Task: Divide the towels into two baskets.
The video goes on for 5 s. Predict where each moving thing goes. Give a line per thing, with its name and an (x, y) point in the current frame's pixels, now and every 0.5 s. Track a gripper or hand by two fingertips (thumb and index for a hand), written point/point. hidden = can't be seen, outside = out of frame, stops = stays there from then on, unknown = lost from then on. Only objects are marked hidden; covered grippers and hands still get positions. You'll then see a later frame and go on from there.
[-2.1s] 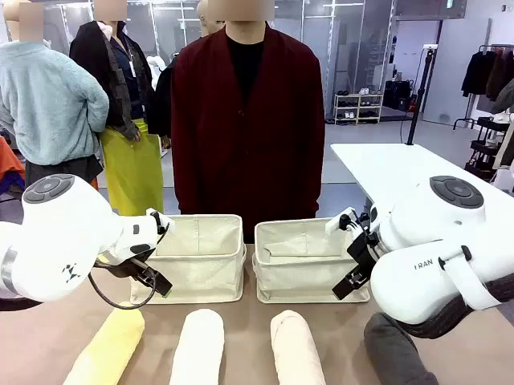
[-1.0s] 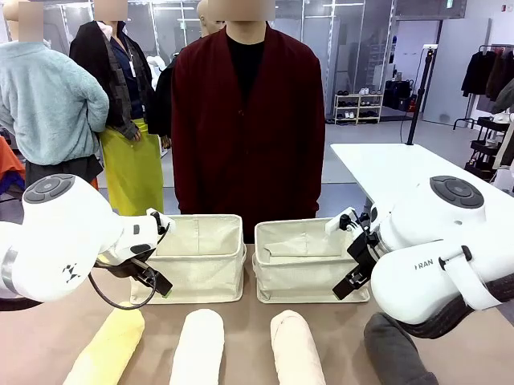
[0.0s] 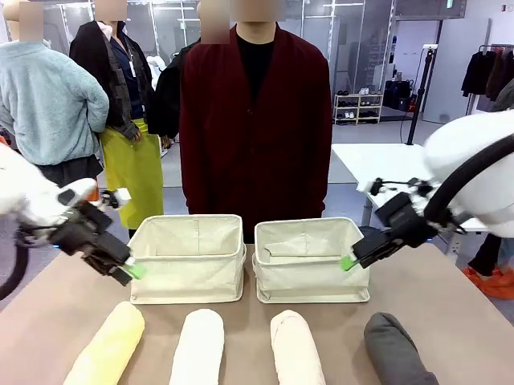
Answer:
human hand on the left: outside outside outside outside (188, 208)/(179, 212) (188, 199)/(178, 212) (192, 204)/(182, 219) (187, 204)/(178, 220) (182, 204)/(175, 221) (183, 207)/(177, 225) (184, 206)/(179, 225)
robot's left gripper: (147, 277)/(133, 282) (45, 251)/(63, 271) outside outside outside outside outside outside (53, 274)/(47, 290) (97, 283)/(69, 290) (115, 313)/(82, 316)
robot's right gripper: (359, 266)/(340, 268) (422, 260)/(428, 239) outside outside stops

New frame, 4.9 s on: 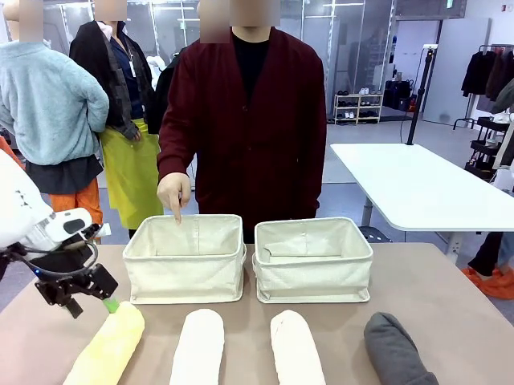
rolled yellow towel: (105, 350) (105, 350) (107, 350) (107, 350) (105, 349) (106, 347) (112, 310) (119, 263) (147, 236) (155, 232) (176, 220)
robot's left gripper: (114, 308)/(81, 312) (120, 326)/(85, 327) (124, 356)/(101, 358) (120, 356)/(107, 357) (120, 357)/(103, 358) (122, 356)/(105, 355) (112, 336)/(101, 326) (126, 283)/(126, 266) (158, 243)/(165, 227) (162, 243)/(169, 227) (183, 227)/(189, 215)

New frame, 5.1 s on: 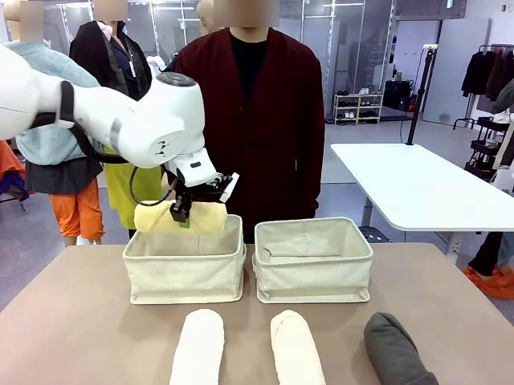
rolled yellow towel: (181, 217) (191, 237) (198, 258) stops
human hand on the left: (180, 203)/(171, 218) (186, 207)/(177, 218) outside outside outside outside outside outside outside (200, 211)/(194, 219) (201, 187)/(199, 193)
robot's left gripper: (185, 226)/(191, 215) (188, 237)/(197, 217) (185, 239)/(193, 217) (187, 241)/(196, 219) (187, 233)/(194, 211) (155, 209)/(157, 195) (69, 203)/(79, 209) outside outside stops

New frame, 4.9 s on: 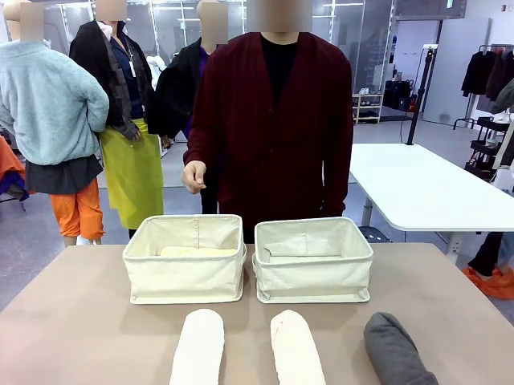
rolled white towel: (198, 352) (198, 352) (198, 352) (198, 352) (198, 352) (198, 352) (198, 352) (198, 352) (214, 352) (222, 352) (217, 343)
human hand on the left: (202, 184)/(202, 188) (201, 196)/(190, 209) (199, 202)/(189, 217) (190, 199)/(181, 217) (184, 201)/(177, 220) (186, 205)/(179, 225) (188, 209)/(181, 229) (190, 210)/(183, 229) stops
robot's left gripper: outside outside outside outside/(6, 274) (102, 289)/(99, 310) (144, 299)/(129, 319) (181, 324)/(162, 346) (203, 338)/(183, 361) (211, 352)/(208, 355) (213, 352)/(211, 354) (213, 336)/(211, 338)

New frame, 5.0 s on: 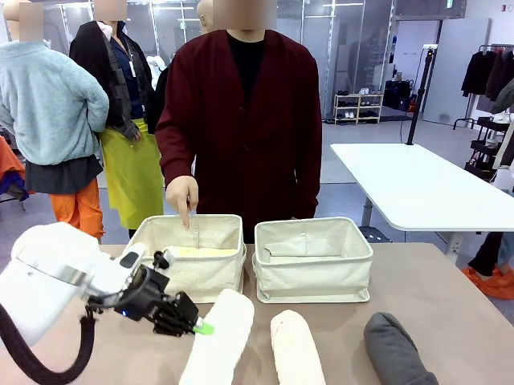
rolled white towel: (217, 343) (148, 304) (129, 291) (140, 275) (149, 248) (157, 220) (167, 242) (176, 264) hidden hidden hidden
robot's left gripper: (213, 336)/(211, 338) (155, 278)/(153, 279) (113, 285)/(114, 283) (136, 278)/(136, 276) (145, 248)/(146, 245) (161, 211)/(163, 208) (173, 221)/(178, 210) (176, 228)/(184, 202) (177, 228)/(184, 205) (178, 228)/(184, 205) (154, 213)/(157, 193)

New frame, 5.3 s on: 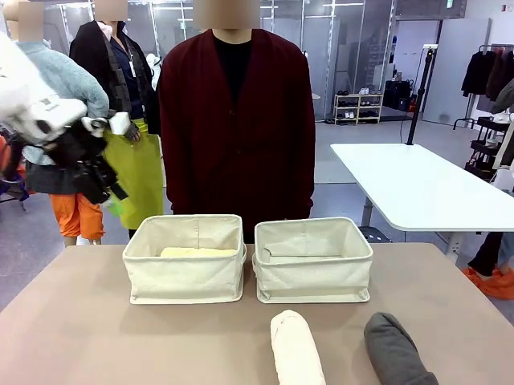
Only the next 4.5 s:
human hand on the right: outside outside (300, 222)/(306, 232) (304, 198)/(309, 210) (309, 197)/(319, 214) (307, 208)/(320, 228) (301, 208)/(314, 229) (296, 206)/(311, 227) (292, 205)/(306, 226) (288, 205)/(301, 227)
robot's left gripper: (120, 214)/(125, 199) outside/(14, 230) outside outside stops
robot's right gripper: outside outside outside outside outside outside (488, 295)/(475, 271) (435, 301)/(409, 281) (422, 314)/(387, 299) (418, 330)/(381, 320)

